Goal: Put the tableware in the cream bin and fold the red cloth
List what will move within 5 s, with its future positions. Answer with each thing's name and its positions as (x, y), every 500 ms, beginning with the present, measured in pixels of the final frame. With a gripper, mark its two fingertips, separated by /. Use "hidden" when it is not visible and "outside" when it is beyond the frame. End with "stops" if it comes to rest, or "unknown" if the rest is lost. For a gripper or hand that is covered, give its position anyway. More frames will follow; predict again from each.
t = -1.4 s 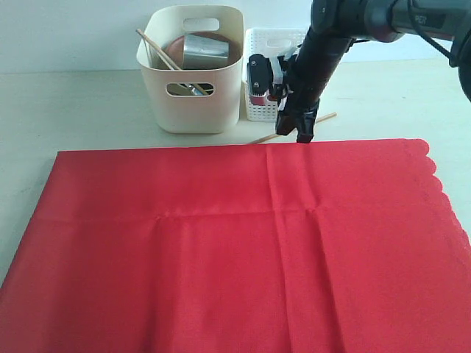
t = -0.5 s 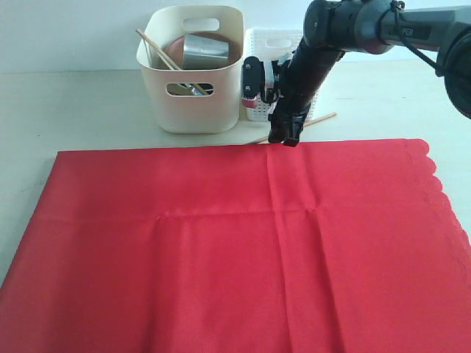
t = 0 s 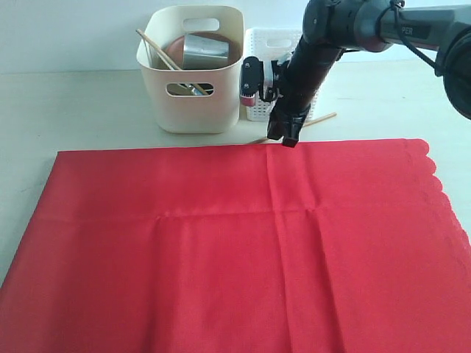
wooden chopstick: (292, 129) (292, 129) (292, 129) (292, 129) (284, 132) (278, 135) stops
robot's right gripper: (275, 142)/(275, 137) (276, 129)/(279, 120) (344, 96)/(344, 96) (334, 110)/(334, 110) (328, 110)/(328, 110) (343, 126)/(343, 126) (342, 86)/(342, 86) (289, 125)/(303, 111) (283, 136)/(297, 123) (315, 102)/(330, 95) (320, 127)/(331, 122)

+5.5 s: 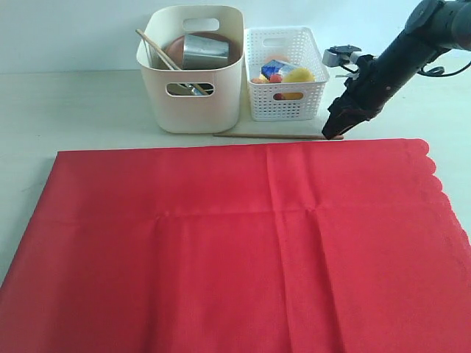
wooden chopstick: (279, 137) (279, 137) (279, 137) (289, 134) (294, 135) stops
robot's right gripper: (324, 139)/(335, 135) (298, 132)/(308, 126) (292, 140)/(301, 131) (305, 138)/(308, 135) (315, 109)/(315, 109) (297, 129)/(300, 119) (295, 137)/(299, 124) (295, 132)/(301, 121) (338, 104)/(349, 99) (333, 136)/(343, 131) (329, 141)/(337, 135)

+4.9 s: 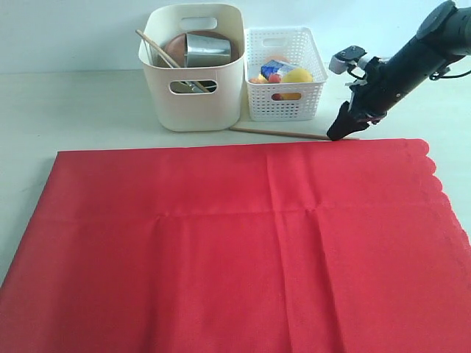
wooden chopstick: (294, 135) (294, 135) (294, 135) (294, 135) (302, 131) (314, 122) (323, 123) (329, 129) (329, 130) stops
robot's right gripper: (329, 141)/(337, 135) (346, 138)/(356, 127) (325, 133)/(333, 112) (331, 146)/(339, 129) (342, 144)/(345, 136) (368, 140)/(369, 137) (368, 70)/(368, 70) (353, 119)/(358, 106) (350, 126)/(358, 115) (345, 142)/(351, 132) (353, 139)/(355, 136)

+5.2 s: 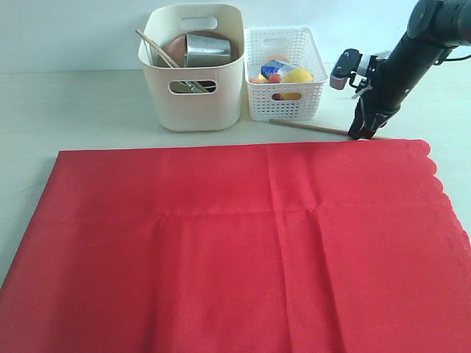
wooden chopstick: (334, 131) (348, 116) (341, 112) (332, 98) (315, 79) (267, 32) (236, 20) (225, 24) (174, 54) (163, 60) (163, 60)
robot's right gripper: (355, 139)/(356, 135) (366, 115)/(367, 112) (355, 113)/(356, 111) (349, 95)/(350, 93) (343, 74)/(344, 71) (252, 4)/(254, 2) outside outside (198, 7)/outside (318, 22)/(318, 22) (388, 106)/(389, 106)

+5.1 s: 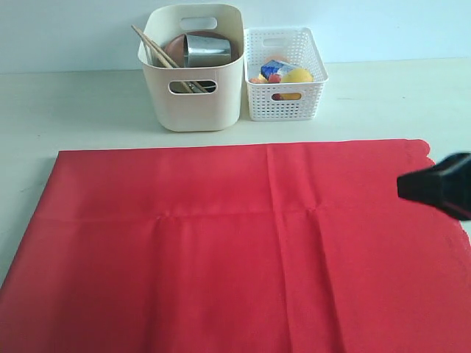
robot's left gripper: outside outside outside outside outside outside outside outside outside outside (39, 217)/(40, 217)
robot's right gripper: (400, 183)/(400, 183) outside outside outside outside outside outside outside outside stops

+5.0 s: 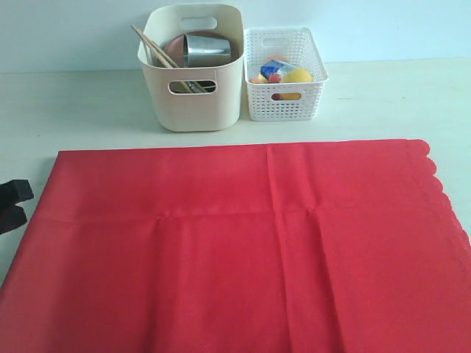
red scalloped cloth: (240, 252) (240, 252) (240, 252) (240, 252) (223, 250) (199, 246) (189, 234) (238, 238) (291, 250) (298, 256) (302, 257)
robot's left gripper: (38, 214)/(39, 213) (47, 243)/(62, 237) (14, 251)/(76, 234) (79, 248)/(93, 245) (52, 221)/(54, 220) (23, 179)/(25, 178) (83, 110)/(85, 110) (253, 140)/(255, 141) (353, 177)/(359, 179) (416, 197)/outside (255, 205)/(275, 218)
robot's right gripper: outside outside outside outside outside outside (462, 216)/(462, 216) (352, 277)/(352, 277) (419, 210)/(419, 210) outside outside

